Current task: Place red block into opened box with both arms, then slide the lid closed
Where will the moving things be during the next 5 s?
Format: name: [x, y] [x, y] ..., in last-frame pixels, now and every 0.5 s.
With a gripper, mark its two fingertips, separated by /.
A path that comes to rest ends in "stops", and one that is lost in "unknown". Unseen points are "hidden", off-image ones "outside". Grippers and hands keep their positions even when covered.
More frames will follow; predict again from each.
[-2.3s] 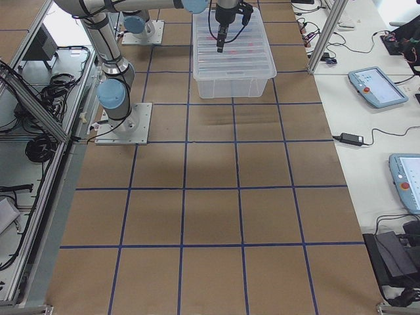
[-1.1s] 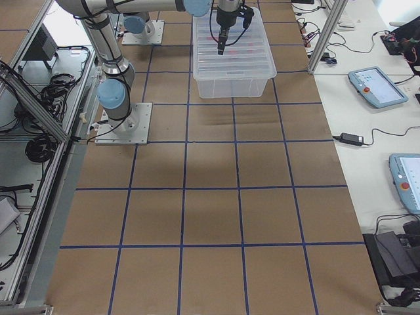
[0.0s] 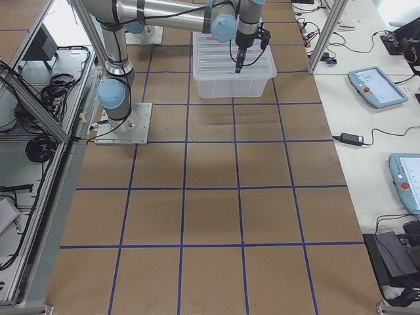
clear plastic box lid: [232, 43] [232, 43] [232, 43] [232, 43] [232, 43] [232, 44] [233, 48] [233, 52] [233, 55] [233, 59] [234, 62]
robot's left gripper: outside outside outside outside/[228, 1] [220, 4]/[225, 10] [219, 9]/[224, 15] [218, 12]/[224, 19] [219, 14]/[225, 21] [220, 17]/[223, 21] [220, 15]/[222, 18] outside
robot's right gripper: [241, 60]/[238, 73] [244, 67]/[242, 80] [244, 70]/[243, 83] [246, 74]/[244, 87] [245, 73]/[243, 87] [244, 75]/[242, 89] [245, 79]/[243, 92] [248, 85]/[246, 99] [249, 90]/[248, 104] [249, 94]/[249, 109] [249, 97]/[249, 112]

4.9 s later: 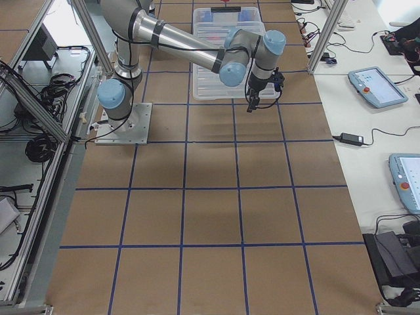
robot's left gripper: outside outside [227, 3]/[228, 6] [228, 15]/[230, 18] [226, 22]/[228, 25] [226, 28]/[227, 30] [226, 32]/[227, 35] [225, 34]/[226, 36] [228, 28]/[230, 33] [231, 13]/[233, 21] outside/[233, 1]
robot's right gripper: [249, 96]/[249, 111] [249, 101]/[250, 116] [248, 105]/[250, 121] [249, 104]/[250, 119] [251, 97]/[252, 112] [250, 89]/[251, 105] stops

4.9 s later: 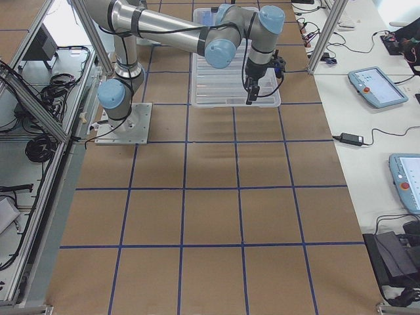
clear plastic box lid: [234, 68] [234, 68] [234, 68] [234, 68] [234, 68] [234, 67] [234, 63] [233, 56] [233, 49] [233, 46] [232, 45]
robot's left gripper: outside/[234, 4] outside outside stops
robot's right gripper: [247, 88]/[249, 104] [246, 94]/[247, 110] [241, 107]/[240, 123] [241, 111]/[239, 127] [240, 111]/[239, 128] [238, 110]/[237, 127] [238, 104]/[238, 120] [239, 93]/[238, 107] [238, 85]/[237, 98] [238, 82]/[237, 95] [238, 81]/[237, 94]

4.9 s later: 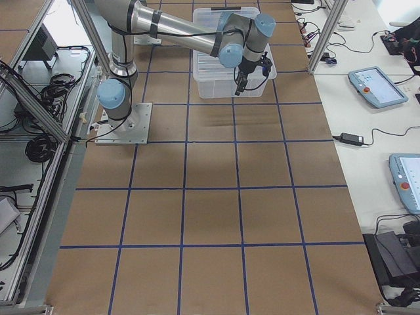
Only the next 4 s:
robot's right gripper: [238, 81]/[237, 94] [237, 80]/[237, 93] [238, 79]/[237, 92] [242, 68]/[241, 81] [234, 53]/[233, 66] [231, 45]/[230, 58] [230, 43]/[228, 56] [228, 40]/[226, 53] [228, 39]/[226, 52]

